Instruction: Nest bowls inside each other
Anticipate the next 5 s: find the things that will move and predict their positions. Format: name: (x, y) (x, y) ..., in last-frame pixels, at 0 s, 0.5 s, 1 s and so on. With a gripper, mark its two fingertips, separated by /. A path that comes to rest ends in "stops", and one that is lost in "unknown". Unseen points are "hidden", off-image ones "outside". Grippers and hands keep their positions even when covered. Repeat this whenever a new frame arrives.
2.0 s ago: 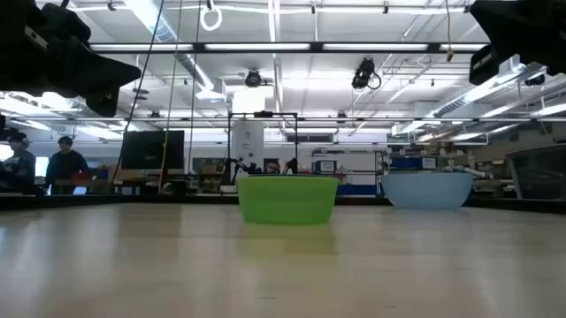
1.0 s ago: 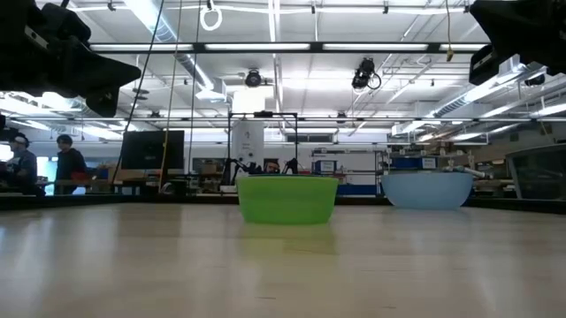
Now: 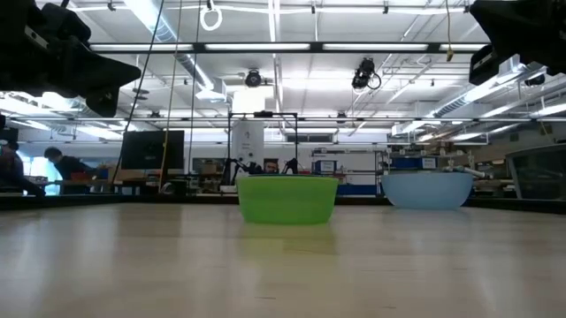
light blue bowl: (427, 190) (427, 190) (427, 190) (427, 190) (427, 190) (427, 190) (427, 190) (427, 190) (427, 190) (422, 185) (396, 163)
robot's left gripper: (138, 74)/(137, 73) (138, 70)/(137, 68) (142, 72)/(142, 70) (151, 57)/(151, 55) (174, 42)/(173, 40) (186, 44)/(188, 30) (185, 76)/(192, 59) (210, 72)/(217, 58) (217, 90)/(224, 80) (209, 106)/(218, 97) (210, 106)/(218, 97)
robot's right gripper: (471, 9)/(468, 12) (471, 9)/(468, 12) (463, 7)/(460, 10) (442, 54)/(441, 56) (424, 109)/(424, 110) (398, 98)/(404, 101) (406, 113)/(423, 119) (431, 139)/(450, 140) (445, 163)/(464, 161) (455, 188)/(469, 183) (454, 184)/(455, 183)

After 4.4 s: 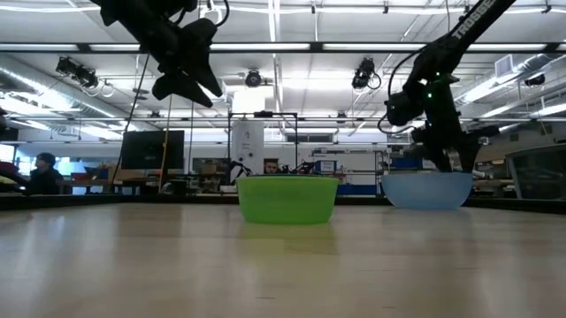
light blue bowl: (427, 190) (402, 167) (376, 145) (350, 122) (300, 104) (250, 86) (198, 63) (149, 30) hidden hidden hidden
robot's left gripper: (211, 104)/(220, 95) (209, 106)/(217, 97) (240, 106)/(247, 97) (260, 62)/(267, 47) (220, 68)/(231, 54) (168, 77)/(176, 69) (162, 73)/(163, 72) (96, 43)/(96, 43) outside outside outside
robot's right gripper: (453, 185)/(469, 180) (458, 192)/(460, 192) (434, 136)/(435, 136) (385, 130)/(386, 130) (302, 105)/(303, 106) (271, 101)/(272, 102) (263, 93)/(267, 96) (265, 8)/(283, 35) outside/(344, 16) (336, 20)/(353, 36) (346, 40)/(364, 55)

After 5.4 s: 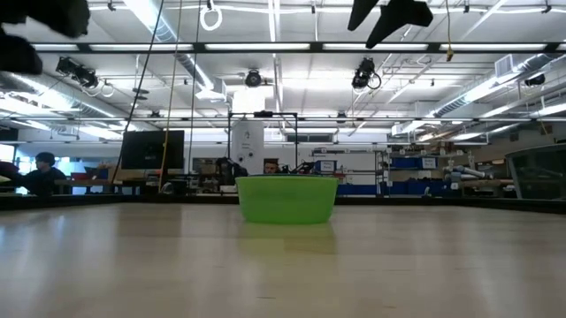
dark teal bowl: (283, 192) (283, 192) (283, 192) (283, 192) (283, 192) (283, 192) (283, 192) (283, 192) (279, 133) (281, 97) (283, 93)
robot's left gripper: outside outside outside outside (87, 99)/(90, 88) (172, 61)/(179, 50) (156, 77)/(164, 70) (164, 90)/(171, 86) (201, 86)/(209, 80) (243, 64)/(251, 56) (246, 75)/(254, 70)
robot's right gripper: (351, 32)/(368, 49) (355, 33)/(372, 49) (356, 36)/(373, 51) (363, 37)/(379, 52) (354, 63)/(375, 74) (320, 135)/(339, 145) (305, 182)/(324, 190) (306, 190)/(312, 193) (305, 139)/(307, 139) (306, 96)/(307, 96) (308, 94)/(309, 94)

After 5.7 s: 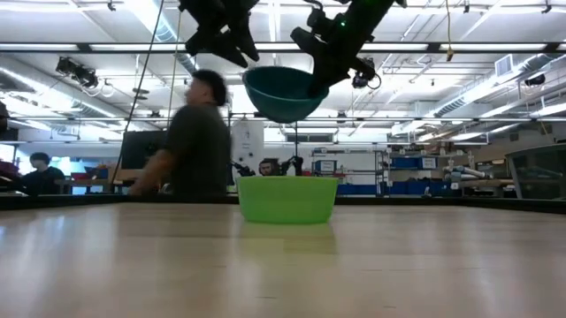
dark teal bowl: (285, 94) (267, 90) (249, 87) (122, 26) hidden hidden hidden hidden hidden hidden hidden
translucent green bowl: (287, 200) (287, 200) (287, 200) (287, 200) (287, 200) (287, 200) (287, 200) (287, 200) (288, 200) (295, 200) (301, 199)
robot's left gripper: (246, 66)/(257, 60) (252, 81)/(258, 78) (235, 89)/(235, 89) (141, 76)/(141, 75) outside outside outside outside outside (25, 83)/(36, 61) (117, 97)/(136, 78)
robot's right gripper: (309, 94)/(311, 95) (298, 87)/(299, 87) (284, 75)/(295, 86) (333, 45)/(351, 59) (384, 53)/(402, 60) (380, 85)/(399, 92) (381, 91)/(401, 99) (347, 103)/(366, 116) (322, 160)/(343, 173) (324, 202)/(343, 209) (330, 202)/(331, 202)

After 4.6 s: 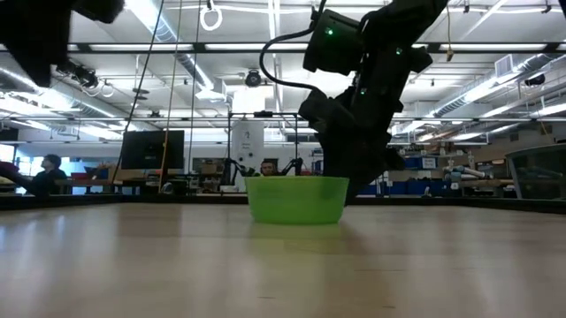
translucent green bowl: (296, 200) (302, 199) (307, 199) (303, 188) (286, 162) (222, 62) (104, 23) (35, 62) (32, 66) (31, 64) (29, 29)
robot's left gripper: (48, 87)/(63, 67) (124, 97)/(144, 79) (127, 98)/(146, 80) (132, 104)/(151, 87) (151, 107)/(167, 88) (107, 66)/(117, 44) (52, 42)/(64, 19) (34, 32)/(42, 4) (34, 19)/outside (16, 48)/(23, 27) (28, 44)/(28, 43)
robot's right gripper: (324, 201)/(340, 207) (329, 202)/(332, 202) (330, 202)/(332, 202) (328, 200)/(330, 201) (306, 181)/(307, 181) (243, 102)/(244, 103) (143, 57)/(144, 59) (82, 90)/(83, 92) (77, 87)/(79, 88) (81, 84)/(83, 85) (79, 60)/(83, 63)

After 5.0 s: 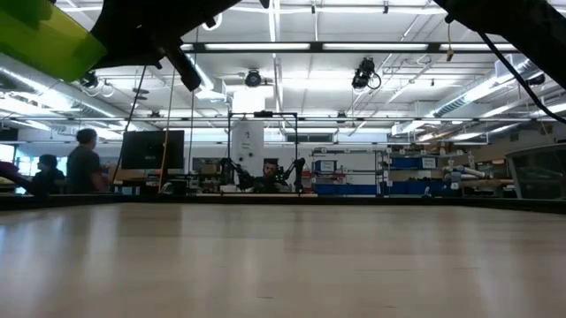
translucent green bowl: (29, 29) (0, 2) hidden hidden hidden hidden hidden hidden hidden hidden hidden
robot's left gripper: (28, 44)/(28, 43) outside outside outside outside outside outside (115, 71)/(113, 35) (169, 83)/(181, 59) (169, 83)/(181, 57) (173, 82)/(185, 57)
robot's right gripper: (79, 60)/(83, 63) outside outside outside outside outside outside (495, 27)/(493, 43) outside outside outside

